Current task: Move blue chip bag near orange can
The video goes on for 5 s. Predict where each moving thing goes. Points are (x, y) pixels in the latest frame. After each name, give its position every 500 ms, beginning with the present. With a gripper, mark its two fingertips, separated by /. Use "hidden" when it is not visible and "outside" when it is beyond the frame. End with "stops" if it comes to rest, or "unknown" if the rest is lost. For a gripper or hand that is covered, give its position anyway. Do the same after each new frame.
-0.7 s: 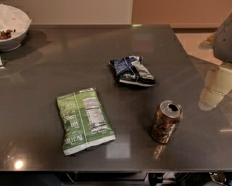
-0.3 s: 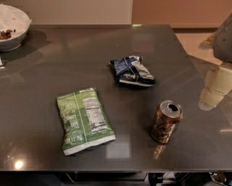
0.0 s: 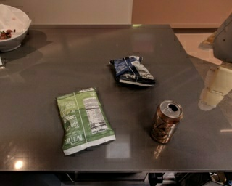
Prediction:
blue chip bag: (132, 71) (132, 71) (132, 71) (132, 71) (132, 71) (131, 70) (130, 69) (140, 71) (148, 76) (154, 82) (160, 89)
robot gripper: (203, 109)/(199, 46) (189, 97)/(189, 39) (170, 89)/(174, 41) (154, 86)/(160, 46) (145, 87)/(153, 52) (144, 84)/(148, 64) (142, 82)/(142, 76) (152, 80)/(151, 74) (163, 83)/(162, 75) (173, 88)/(171, 78) (181, 94)/(179, 83)

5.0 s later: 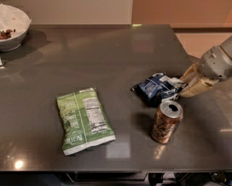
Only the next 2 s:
blue chip bag: (160, 89) (159, 93) (159, 97) stops
robot gripper: (181, 94)/(179, 83) (182, 98)/(179, 87) (182, 102)/(179, 90) (183, 105)/(177, 86) (191, 117)/(172, 74)

